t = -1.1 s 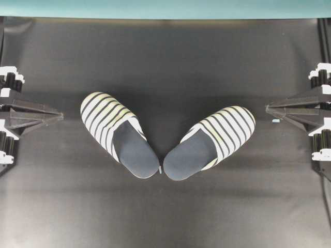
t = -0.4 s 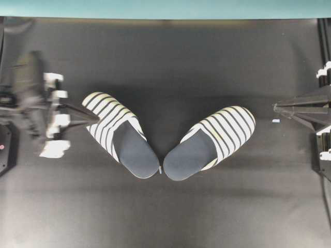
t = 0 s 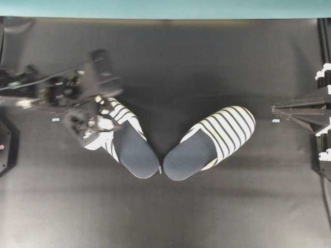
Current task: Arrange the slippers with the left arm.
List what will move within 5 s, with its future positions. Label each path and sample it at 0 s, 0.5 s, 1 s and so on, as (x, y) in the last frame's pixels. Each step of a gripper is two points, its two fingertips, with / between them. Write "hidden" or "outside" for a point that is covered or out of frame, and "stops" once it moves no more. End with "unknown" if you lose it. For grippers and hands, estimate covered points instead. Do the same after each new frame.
striped slipper: (119, 135) (119, 135) (119, 135) (116, 136) (141, 125) (139, 137) (141, 137) (141, 135) stops
robot's left gripper: (114, 103)/(121, 123) (113, 102)/(126, 128) (116, 104)/(127, 125) (121, 110)/(122, 114) (147, 100)/(147, 104) (149, 115)/(149, 119) (152, 115)/(152, 119) (153, 112)/(153, 117) (149, 113)/(148, 117) (151, 110)/(148, 128) (171, 102)/(165, 134)

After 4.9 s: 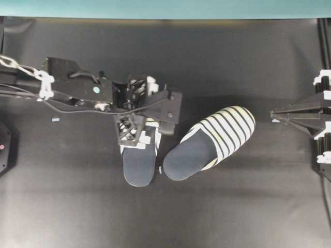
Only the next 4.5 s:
striped slipper: (210, 143) (210, 143) (210, 143) (209, 143) (201, 133) (185, 120) (183, 125) (183, 135) stops
robot's left gripper: (160, 102)/(155, 133) (209, 115)/(192, 143) (232, 122)/(216, 147) (223, 132)/(221, 136) (212, 100)/(211, 104) (194, 99)/(194, 103) (187, 105)/(187, 109) (188, 111)/(188, 115) (189, 117)/(190, 121) (188, 117)/(189, 122)

